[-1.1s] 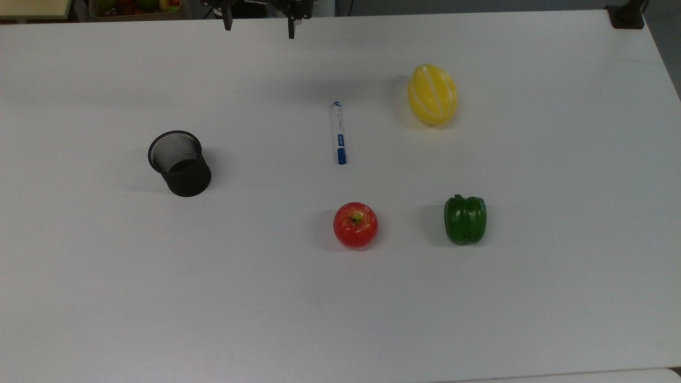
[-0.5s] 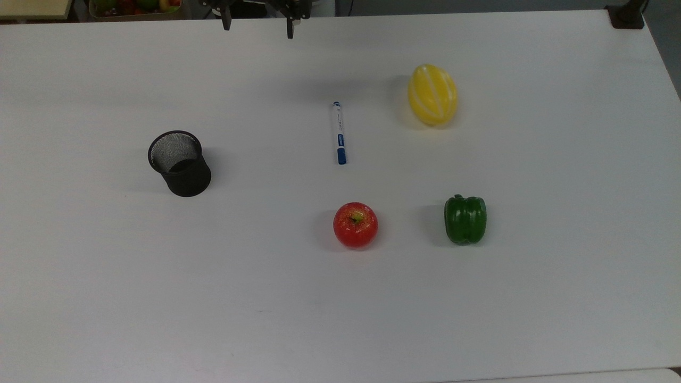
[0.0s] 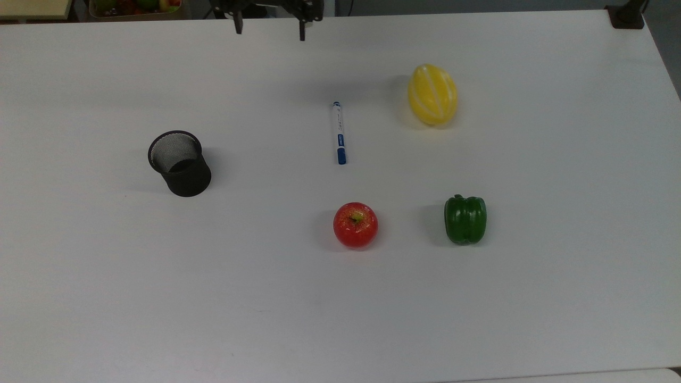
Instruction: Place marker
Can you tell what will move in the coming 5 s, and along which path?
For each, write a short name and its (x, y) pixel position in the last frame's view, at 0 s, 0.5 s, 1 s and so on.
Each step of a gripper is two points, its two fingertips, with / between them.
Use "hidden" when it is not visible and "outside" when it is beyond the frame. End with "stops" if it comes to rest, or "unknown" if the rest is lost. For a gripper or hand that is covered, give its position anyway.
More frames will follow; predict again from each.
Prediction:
blue and white marker: (339, 133) (339, 133) (339, 133) (339, 133) (339, 133) (339, 133) (338, 133) (334, 132) (332, 123) (326, 86) (284, 61)
gripper: (243, 31)/(300, 37) (309, 36)/(365, 35) (316, 51)/(370, 49) (319, 102)/(367, 101) (310, 133)/(355, 134) (308, 143)/(350, 145) (321, 151)/(341, 151) (328, 151)/(336, 152) (325, 142)/(333, 142) (319, 105)/(328, 106) (293, 81)/(303, 83)

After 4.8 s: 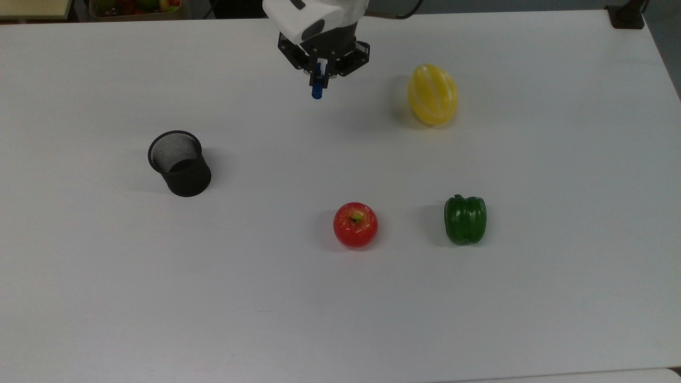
blue and white marker: (322, 64) (243, 58) (178, 64) (147, 100) (144, 134) (161, 153) (169, 159) (174, 161) (180, 164) stops
gripper: (314, 82)/(323, 84) (242, 80)/(252, 81) (168, 78)/(177, 80) (129, 120)/(139, 122) (126, 154)/(136, 157) (153, 168)/(162, 170) (158, 175)/(167, 177) (153, 173)/(172, 178) (138, 164)/(190, 175) (153, 166)/(207, 175) (230, 144)/(285, 149)

